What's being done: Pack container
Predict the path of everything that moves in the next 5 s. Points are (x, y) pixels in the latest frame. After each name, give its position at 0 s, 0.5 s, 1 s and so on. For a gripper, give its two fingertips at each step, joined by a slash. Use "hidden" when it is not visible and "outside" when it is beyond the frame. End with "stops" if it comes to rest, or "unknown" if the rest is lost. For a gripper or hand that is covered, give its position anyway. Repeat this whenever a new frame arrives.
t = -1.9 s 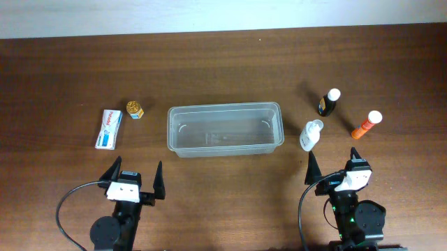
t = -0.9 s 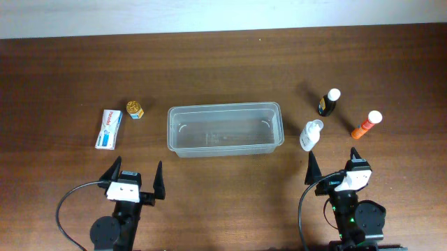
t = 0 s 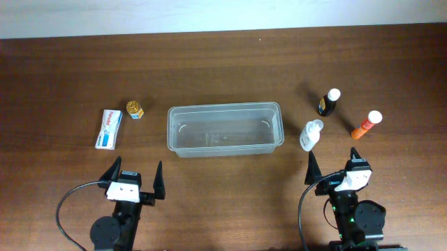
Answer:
robot's right gripper: (312, 153)/(348, 150) (312, 153)/(348, 150) (312, 153)/(348, 150) (312, 153)/(348, 150) (312, 153)/(348, 150) (312, 152)/(348, 149) (316, 138)/(354, 131) (317, 92)/(357, 91) (310, 107)/(346, 110) (303, 120)/(337, 125) (296, 133)/(326, 136)

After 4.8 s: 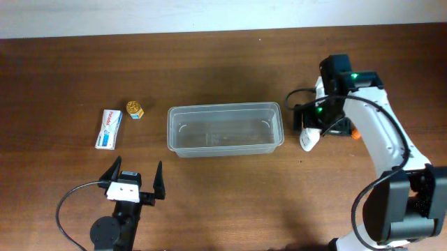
white plastic bottle: (311, 135) (312, 137) (313, 138) (312, 122) (301, 106) (270, 112) (264, 120) (263, 122) stops
robot's right gripper: (295, 129)/(328, 133) (299, 132)/(325, 135) (308, 131)/(316, 132) (315, 124)/(323, 125) (282, 99)/(290, 98) (262, 105)/(271, 105) (256, 116)/(264, 116) (259, 118)/(266, 118) stops

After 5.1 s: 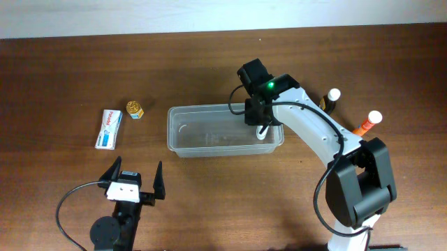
dark bottle with white cap: (329, 102) (329, 102) (329, 102) (329, 102) (329, 102) (329, 102) (328, 102) (328, 102) (318, 84) (280, 78) (242, 96)
robot's right gripper: (256, 118)/(269, 119) (255, 112)/(274, 112) (278, 74)/(309, 77) (324, 74)/(352, 80) (320, 87)/(345, 92) (316, 99)/(340, 102) (319, 103)/(331, 104) (321, 105)/(328, 105) (318, 79)/(326, 79) (261, 77)/(269, 76) (234, 96)/(242, 95)

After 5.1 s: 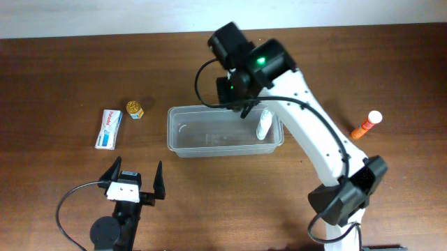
dark bottle with white cap: (238, 100) (233, 110) (236, 117) (238, 117) (240, 118) (242, 117) (250, 116) (252, 121) (252, 126) stops
robot's right gripper: (231, 100)/(240, 99) (235, 114)/(243, 113) (240, 121)/(247, 120) (244, 122)/(252, 122) (245, 123)/(253, 122) (244, 122)/(251, 122) (250, 119)/(258, 120) (248, 120)/(257, 120) (247, 120)/(257, 120) (246, 120)/(258, 119) (243, 108)/(256, 107)

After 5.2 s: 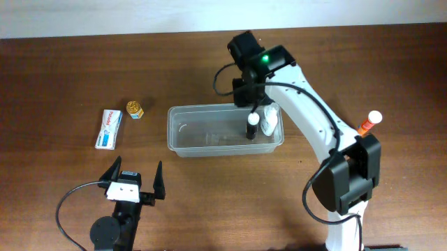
orange tube with white cap: (367, 125) (367, 125) (367, 125) (367, 125) (367, 125) (367, 125) (366, 126) (364, 125) (352, 105) (310, 96) (273, 110)
robot's right gripper: (244, 100)/(257, 99) (294, 67)/(318, 70) (369, 91)/(394, 102) (369, 103)/(396, 117) (360, 114)/(378, 124) (361, 116)/(375, 123) (362, 122)/(369, 126) (364, 123)/(368, 125) (347, 98)/(351, 100) (306, 93)/(311, 93) (264, 109)/(270, 109)

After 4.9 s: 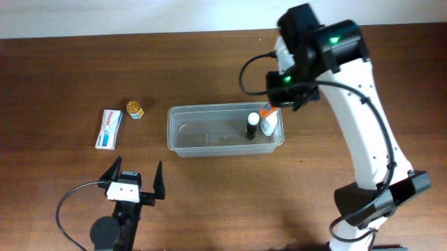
orange tube with white cap: (274, 105) (267, 130) (267, 129) (269, 129) (268, 132) stops
robot's left gripper: (121, 158)/(159, 163) (121, 158)/(159, 163) (121, 158)/(159, 163) (121, 158)/(159, 163) (121, 158)/(159, 163) (121, 158)/(159, 163) (121, 158)/(159, 163) (119, 159)/(156, 162) (115, 160)/(153, 161) (125, 157)/(162, 164) (114, 143)/(155, 150)
robot's right gripper: (271, 104)/(277, 104) (264, 128)/(269, 127) (264, 127)/(270, 126) (265, 131)/(272, 130) (264, 135)/(271, 134) (262, 139)/(276, 138) (260, 114)/(283, 112) (329, 79)/(366, 93) (380, 85)/(413, 108) stops

